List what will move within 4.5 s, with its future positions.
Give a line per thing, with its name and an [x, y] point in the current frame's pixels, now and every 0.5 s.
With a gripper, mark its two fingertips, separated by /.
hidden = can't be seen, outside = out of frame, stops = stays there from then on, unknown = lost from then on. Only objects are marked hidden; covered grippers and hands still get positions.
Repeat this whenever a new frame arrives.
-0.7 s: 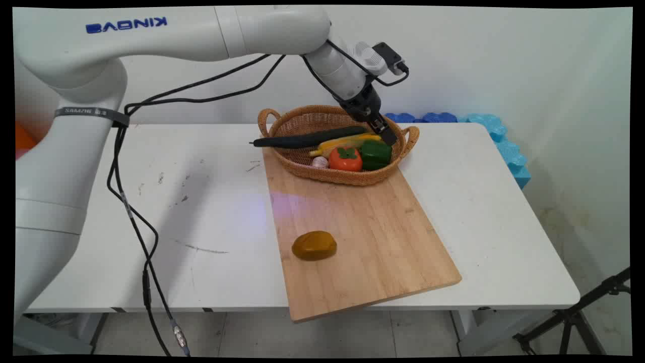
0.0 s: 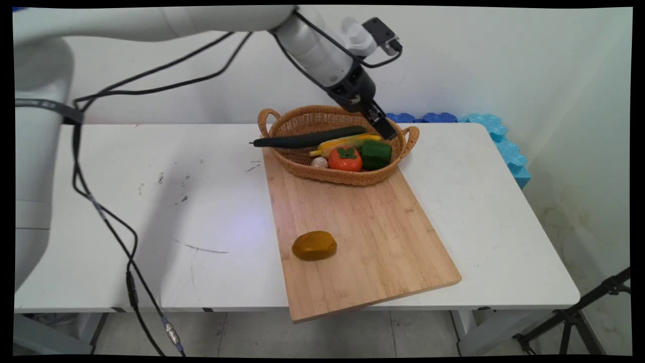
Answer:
brownish-yellow potato: [314, 245] [314, 245] [314, 245] [314, 245] [315, 245] [317, 241] [319, 231] [317, 179] [310, 146] [304, 123]
black robot gripper: [392, 138]/[387, 124] [358, 182]/[359, 172] [325, 226]/[332, 220] [310, 257]/[319, 252] [312, 265]/[319, 249] [317, 259]/[319, 232] [321, 247]/[316, 220] [320, 196]/[315, 169] [315, 160]/[312, 138] [310, 134]/[309, 118]

